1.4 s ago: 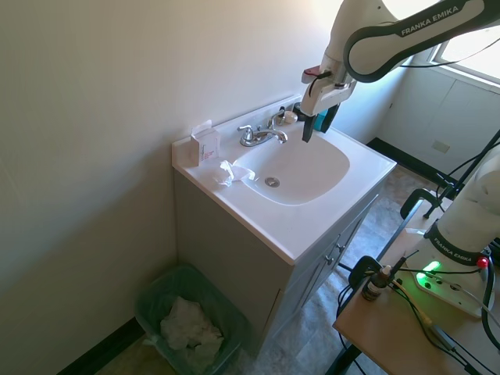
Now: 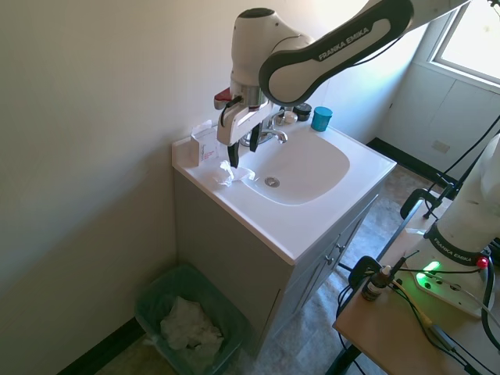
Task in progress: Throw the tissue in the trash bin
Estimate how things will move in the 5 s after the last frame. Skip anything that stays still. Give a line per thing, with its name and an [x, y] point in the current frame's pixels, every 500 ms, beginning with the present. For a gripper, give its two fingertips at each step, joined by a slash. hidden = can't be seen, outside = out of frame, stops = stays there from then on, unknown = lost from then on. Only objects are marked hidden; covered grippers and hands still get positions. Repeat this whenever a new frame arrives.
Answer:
crumpled white tissue: [233, 173] [233, 173] [233, 173] [235, 174] [236, 177] [236, 180] [231, 192] [209, 229] [195, 255] [191, 273] [187, 302]
robot gripper: [234, 167]/[253, 152] [218, 182]/[238, 165] [212, 184]/[232, 170] [219, 183]/[231, 175] [221, 184]/[229, 178] [222, 185]/[228, 181] [218, 196]/[222, 193] [197, 234]/[201, 231] [184, 261]/[188, 257] [181, 270]/[187, 262] [175, 277]/[191, 258]

